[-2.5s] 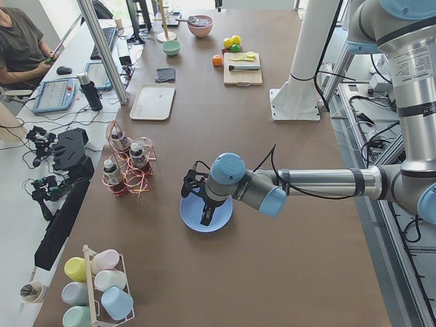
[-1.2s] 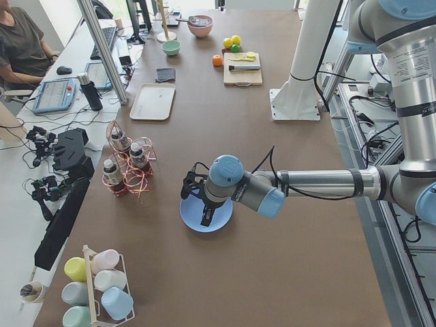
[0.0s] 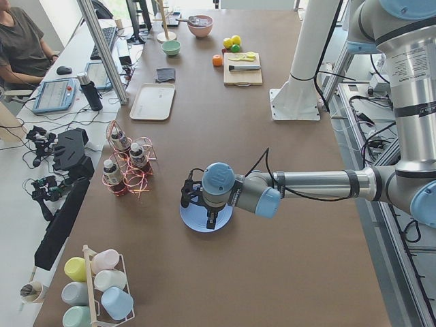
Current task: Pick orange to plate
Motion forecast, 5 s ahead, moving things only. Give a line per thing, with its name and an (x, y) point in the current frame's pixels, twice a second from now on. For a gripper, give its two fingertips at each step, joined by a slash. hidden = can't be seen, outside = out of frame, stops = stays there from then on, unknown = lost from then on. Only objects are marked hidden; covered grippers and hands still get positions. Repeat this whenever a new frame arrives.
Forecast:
blue plate: (206, 208) (206, 208) (206, 208) (206, 208) (206, 208) (206, 208) (206, 208) (206, 207) (206, 205) (205, 198) (200, 162)
robot's left gripper: (212, 223)/(215, 200) (213, 225)/(216, 201) (215, 226)/(220, 202) (219, 230)/(224, 207) (213, 224)/(217, 203) (194, 238)/(199, 218) (195, 239)/(200, 221) (198, 237)/(201, 222) (200, 236)/(202, 225) (200, 226)/(201, 225) (199, 186)/(199, 185)
robot's right gripper: (216, 8)/(214, 3) (215, 8)/(213, 3) (215, 8)/(213, 4) (215, 9)/(213, 4) (215, 10)/(213, 5) (215, 10)/(213, 5) (215, 11)/(213, 7) (215, 12)/(213, 7) (215, 12)/(213, 7) (214, 11)/(212, 7) (210, 15)/(209, 10)

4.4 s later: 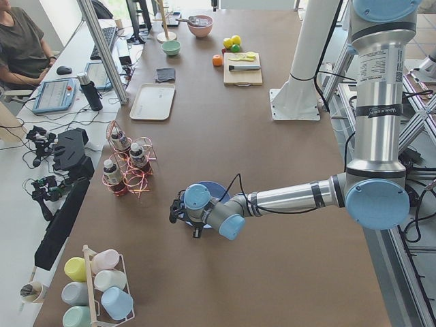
blue plate: (206, 204) (200, 168) (208, 141) (218, 115) (226, 99) stops
orange: (217, 61) (217, 61) (217, 61) (217, 61) (217, 61) (217, 61) (217, 61) (217, 61) (217, 61) (217, 61) (220, 71)
robot's left gripper: (201, 229)/(201, 228) (198, 195)/(198, 194) (208, 145)/(207, 145) (222, 120)/(222, 119) (232, 113)/(232, 112) (233, 113)/(233, 112) (234, 114)/(233, 111) (234, 117)/(231, 107) (235, 117)/(231, 104) stops
robot's right gripper: (215, 12)/(213, 7) (210, 13)/(209, 8) (210, 27)/(210, 23) (213, 42)/(213, 37) (215, 49)/(215, 44) (217, 54)/(216, 48) (217, 58)/(216, 52) (217, 61)/(217, 54) stops

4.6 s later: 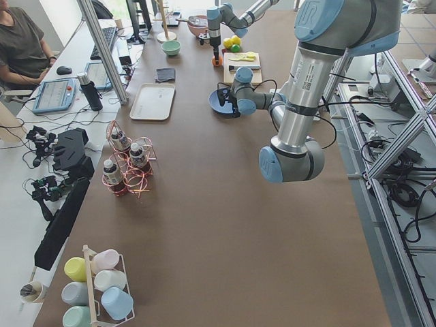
orange: (217, 61) (221, 73) (224, 85) hidden hidden hidden hidden (230, 98) stops
robot's left gripper: (234, 117)/(230, 104) (234, 117)/(230, 103) (229, 129)/(225, 115) (227, 133)/(224, 119) (227, 134)/(223, 119) (226, 132)/(223, 118) (224, 129)/(221, 114) (216, 136)/(214, 121) (203, 162)/(206, 144) (197, 197)/(203, 176) (198, 203)/(202, 181)
robot's right gripper: (217, 64)/(216, 58) (217, 63)/(217, 59) (222, 83)/(223, 78) (227, 98)/(228, 92) (229, 102)/(230, 95) (229, 102)/(230, 94) (224, 89)/(226, 83) (213, 58)/(213, 52) (216, 30)/(214, 25) (220, 16)/(217, 11) (222, 12)/(218, 8)

